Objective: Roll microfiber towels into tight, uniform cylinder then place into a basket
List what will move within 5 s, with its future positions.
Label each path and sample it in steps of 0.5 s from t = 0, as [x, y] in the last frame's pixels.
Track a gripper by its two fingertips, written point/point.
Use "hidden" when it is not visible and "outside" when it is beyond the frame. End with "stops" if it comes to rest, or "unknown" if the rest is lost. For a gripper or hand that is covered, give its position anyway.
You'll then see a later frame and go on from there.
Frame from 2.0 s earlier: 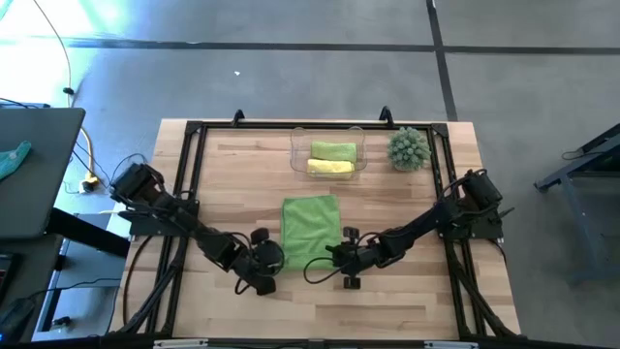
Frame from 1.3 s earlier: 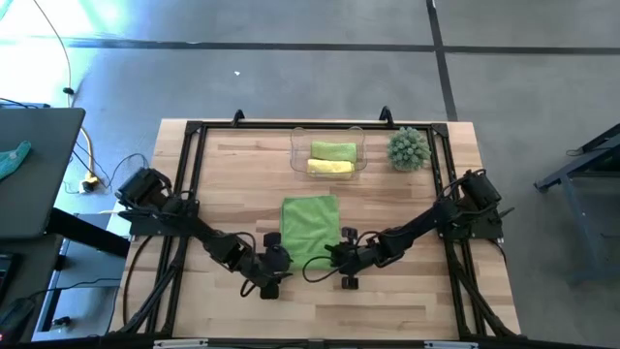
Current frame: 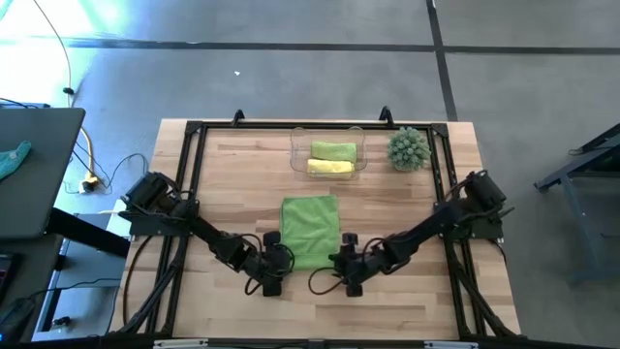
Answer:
green microfiber towel: [311, 233] [310, 233] [309, 235] [307, 239] [304, 238] [304, 238] [304, 238] [304, 241] [304, 246] stops
robot's left gripper: [290, 260]/[291, 271] [290, 261]/[290, 272] [288, 264]/[288, 271] [286, 274]/[286, 275] [283, 271]/[283, 271] [284, 270]/[284, 271] [284, 270]/[284, 271] [284, 270]/[284, 271] [281, 278]/[281, 278] [276, 270]/[277, 276] [270, 272]/[269, 281]
robot's right gripper: [332, 274]/[331, 261] [335, 269]/[335, 259] [335, 263]/[335, 263] [335, 272]/[335, 272] [340, 269]/[340, 263] [331, 276]/[329, 269] [329, 272]/[328, 263] [327, 273]/[327, 270] [329, 278]/[329, 278] stops

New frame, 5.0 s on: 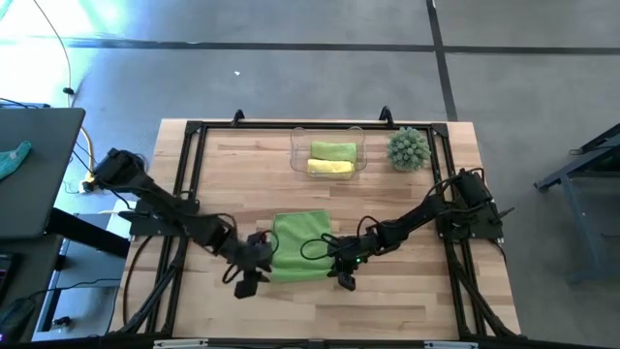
robot's left gripper: [270, 272]/[269, 281] [277, 281]/[274, 293] [284, 273]/[279, 285] [281, 268]/[279, 280] [281, 269]/[279, 280] [281, 270]/[281, 281] [281, 270]/[281, 281] [281, 270]/[281, 281] [281, 266]/[280, 278] [278, 265]/[276, 278] [283, 266]/[281, 278]
robot's right gripper: [331, 275]/[331, 275] [330, 274]/[330, 274] [330, 274]/[330, 274] [331, 276]/[331, 272] [332, 280]/[329, 273] [328, 276]/[326, 269] [329, 270]/[327, 261] [329, 266]/[328, 258] [330, 273]/[330, 272] [328, 269]/[328, 269] [326, 264]/[326, 264]

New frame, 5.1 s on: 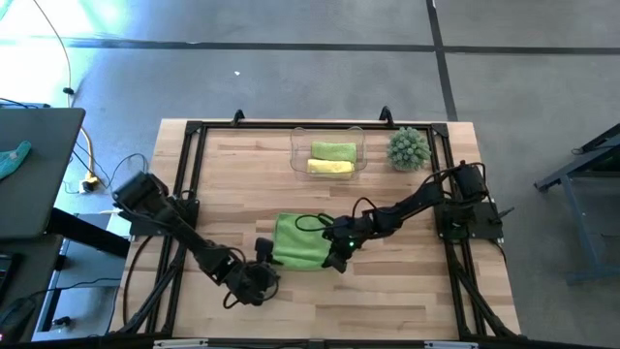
robot's right gripper: [326, 264]/[326, 264] [325, 263]/[325, 260] [331, 274]/[327, 263] [327, 273]/[324, 263] [326, 265]/[325, 255] [329, 257]/[330, 252] [328, 258]/[328, 257] [328, 265]/[328, 264] [329, 273]/[329, 271] [340, 281]/[337, 273] [330, 275]/[328, 268]

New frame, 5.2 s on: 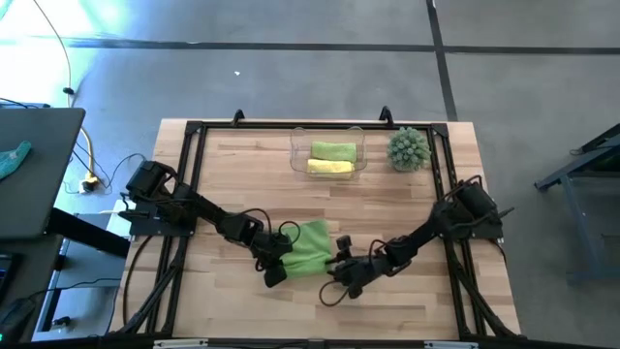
robot's left gripper: [282, 274]/[282, 275] [283, 275]/[283, 275] [283, 275]/[283, 275] [283, 275]/[283, 275] [286, 279]/[286, 280] [280, 275]/[280, 280] [281, 284]/[278, 292] [283, 272]/[280, 286] [287, 264]/[285, 277] [286, 266]/[287, 275] [289, 266]/[289, 270]
robot's right gripper: [327, 271]/[326, 264] [325, 272]/[324, 262] [329, 285]/[325, 270] [325, 273]/[322, 259] [329, 266]/[329, 257] [331, 275]/[331, 274] [329, 271]/[329, 271] [328, 270]/[328, 270] [328, 270]/[328, 270] [337, 273]/[335, 265] [333, 273]/[330, 264]

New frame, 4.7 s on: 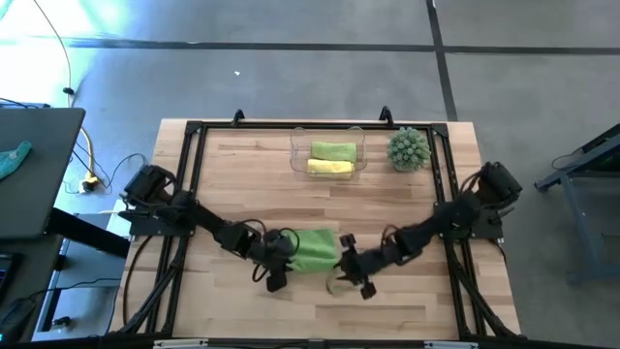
green microfiber towel: [310, 251] [311, 250] [311, 250] [309, 256] [307, 261] [309, 257] [313, 259] [315, 257] [314, 256] [312, 259] [310, 266]
robot's left gripper: [287, 266]/[288, 272] [290, 268]/[290, 272] [289, 268]/[290, 272] [279, 270]/[278, 275] [286, 280]/[284, 289] [292, 266]/[291, 278] [291, 271]/[291, 282] [294, 270]/[294, 281] [294, 271]/[294, 282] [289, 270]/[289, 281] [289, 274]/[286, 287]
robot's right gripper: [336, 277]/[332, 268] [330, 267]/[328, 257] [333, 271]/[332, 260] [332, 265]/[332, 264] [332, 267]/[332, 267] [332, 267]/[332, 266] [337, 271]/[336, 264] [338, 275]/[335, 266] [334, 270]/[332, 256] [336, 264]/[336, 263] [336, 272]/[336, 272]

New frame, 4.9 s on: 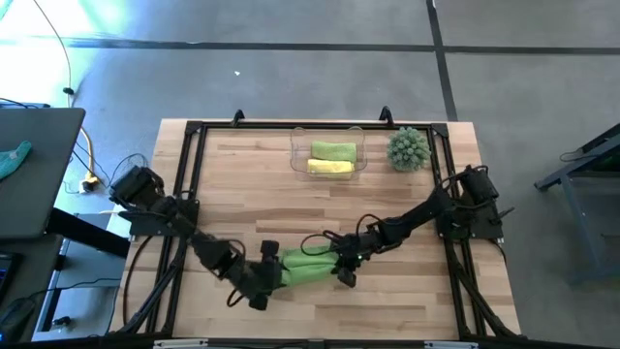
robot's left gripper: [289, 271]/[287, 284] [290, 271]/[288, 286] [291, 274]/[292, 276] [291, 274]/[291, 275] [291, 273]/[291, 274] [291, 273]/[292, 274] [287, 272]/[288, 278] [283, 261]/[281, 272] [281, 256]/[279, 268] [282, 255]/[281, 268] [301, 259]/[300, 271]
robot's right gripper: [336, 273]/[336, 272] [334, 270]/[334, 270] [334, 273]/[335, 269] [342, 269]/[341, 262] [339, 282]/[336, 275] [337, 275]/[333, 262] stops

